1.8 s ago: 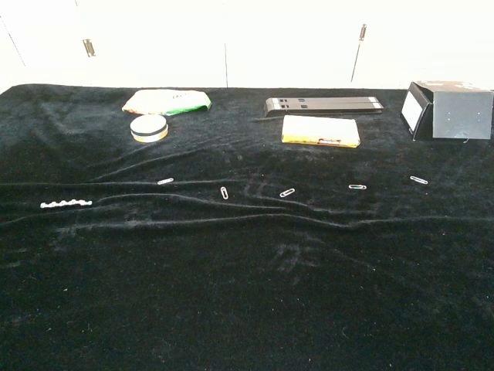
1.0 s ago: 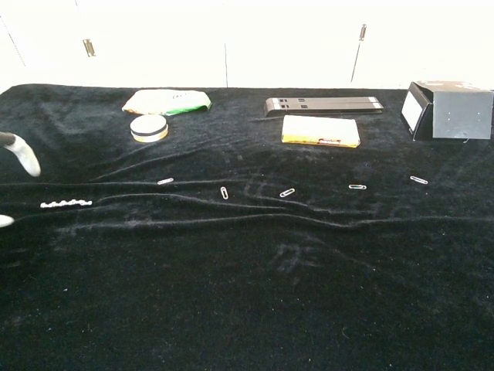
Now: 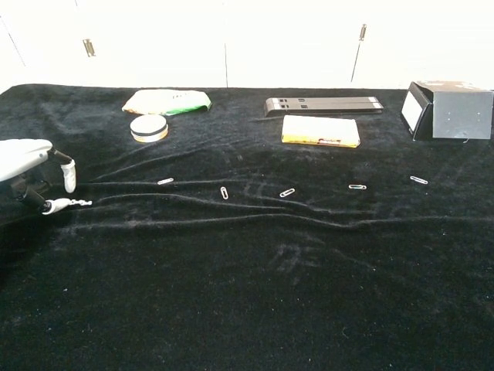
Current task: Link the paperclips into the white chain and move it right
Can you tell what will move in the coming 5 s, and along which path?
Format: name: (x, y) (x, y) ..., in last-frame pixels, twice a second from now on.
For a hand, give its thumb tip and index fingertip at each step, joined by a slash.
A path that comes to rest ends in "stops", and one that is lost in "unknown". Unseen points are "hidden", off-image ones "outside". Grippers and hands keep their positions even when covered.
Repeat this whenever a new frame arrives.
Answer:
white beaded magnetic chain: (66, 204) (66, 204) (66, 208) (75, 187) (107, 171) (156, 163) (176, 163) (194, 166) (229, 175) (239, 181) (237, 188)
metal paperclip: (165, 182) (165, 182) (165, 182) (165, 182) (165, 182) (165, 182) (168, 180) (180, 177) (210, 184) (218, 187) (215, 190)
metal paperclip: (224, 192) (224, 192) (224, 192) (224, 192) (224, 192) (224, 192) (224, 192) (224, 192) (224, 192) (218, 188) (214, 189)
left robot hand: (69, 201)/(70, 191) (77, 206)/(79, 196) (77, 209)/(74, 203) (87, 186)/(82, 181) (119, 169)/(113, 164) (167, 162)/(162, 158) (186, 162)/(182, 157) (204, 165)/(200, 161) (239, 175)/(235, 169) (250, 183)/(245, 176) (249, 190)/(244, 183)

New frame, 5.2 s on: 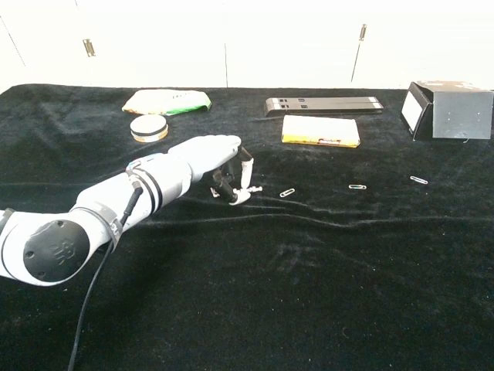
white beaded magnetic chain: (238, 191) (248, 180) (251, 202) (250, 234) (249, 241) (249, 242) (249, 242) (249, 242) (249, 242) (248, 241) (246, 237)
metal paperclip: (215, 192) (225, 189) (226, 194) hidden hidden (224, 229) stops
metal paperclip: (214, 191) (225, 186) (226, 191) hidden (228, 223) (228, 223) (228, 223) (228, 223) (228, 223) (227, 223) (223, 223)
left robot hand: (249, 194)/(245, 187) (259, 183)/(255, 175) (263, 206)/(258, 196) (259, 239)/(264, 210) (238, 238)/(264, 172) (165, 204)/(201, 119) outside outside outside outside outside
right robot hand: outside outside outside outside outside outside outside (398, 226)/(371, 163) (309, 251)/(291, 197) (277, 258)/(262, 207) (263, 248)/(251, 199)

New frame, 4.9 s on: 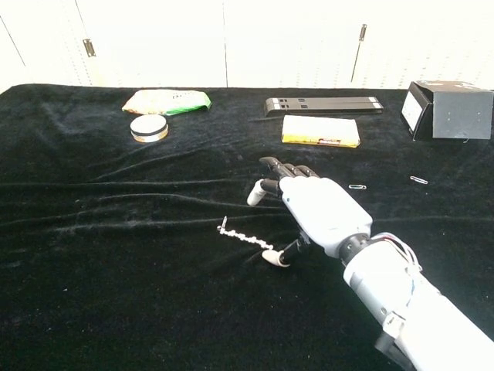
white beaded magnetic chain: (246, 239) (247, 228) (247, 228) (247, 228) (245, 226) (243, 223) (242, 223) (240, 222) (242, 221) (243, 209) (266, 169)
metal paperclip: (221, 229) (221, 228) (221, 228) (221, 228) (220, 227) (219, 227) (218, 228) (217, 227) (218, 225) (218, 212) (240, 171)
metal paperclip: (224, 223) (219, 223) (219, 223) (219, 223) (218, 223) (216, 222) (215, 222) (213, 222) (215, 219) (215, 205) (239, 163)
right robot hand: (263, 254)/(251, 204) (264, 226)/(254, 179) (262, 230)/(257, 201) (259, 233)/(257, 212) (255, 228)/(255, 218) (253, 225)/(253, 217) (252, 224)/(252, 218) (251, 224)/(248, 214) (253, 222)/(251, 213) (253, 212)/(252, 204) (275, 174)/(275, 166)

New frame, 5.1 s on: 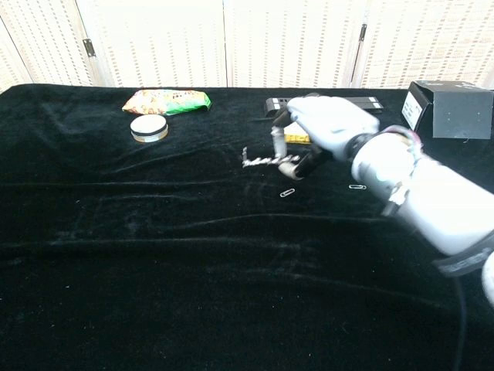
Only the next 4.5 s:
white beaded magnetic chain: (272, 161) (361, 153) (378, 173) (382, 177) (391, 164) (465, 206) hidden (489, 271) stops
metal paperclip: (245, 162) (335, 155) (354, 174) (357, 178) (366, 165) (431, 205) (466, 248) (466, 284) stops
metal paperclip: (245, 154) (335, 148) (353, 168) (356, 172) (365, 157) (432, 196) (468, 238) (465, 279) stops
metal paperclip: (357, 187) (357, 187) (357, 187) (365, 183) (373, 169) (442, 213) (478, 256) (475, 288) stops
right robot hand: (280, 166)/(281, 158) (369, 158)/(370, 150) (387, 178)/(387, 170) (390, 181)/(391, 173) (399, 169)/(401, 161) (475, 211)/(479, 202) outside (492, 271)/(470, 214) outside outside

